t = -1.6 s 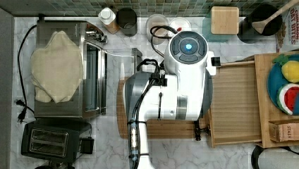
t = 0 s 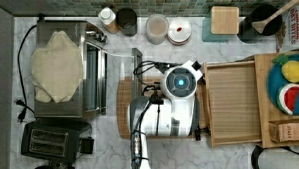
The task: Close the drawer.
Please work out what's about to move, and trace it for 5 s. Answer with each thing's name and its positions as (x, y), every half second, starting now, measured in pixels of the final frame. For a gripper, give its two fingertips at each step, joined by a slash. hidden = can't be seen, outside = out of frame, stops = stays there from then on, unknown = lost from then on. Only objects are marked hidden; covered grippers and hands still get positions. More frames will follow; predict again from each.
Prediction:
wooden drawer with black handle: (231, 104) (231, 104) (231, 104) (231, 104) (231, 104) (233, 103) (242, 102) (258, 101) (275, 100) (279, 99) (279, 99)
gripper: (173, 88)/(169, 88) (171, 106)/(167, 106) (173, 96)/(169, 96) (176, 100)/(172, 100) (181, 108)/(177, 108) (194, 106)/(191, 107) (203, 105)/(200, 105) (220, 103)/(217, 104) (241, 102)/(238, 102) stops

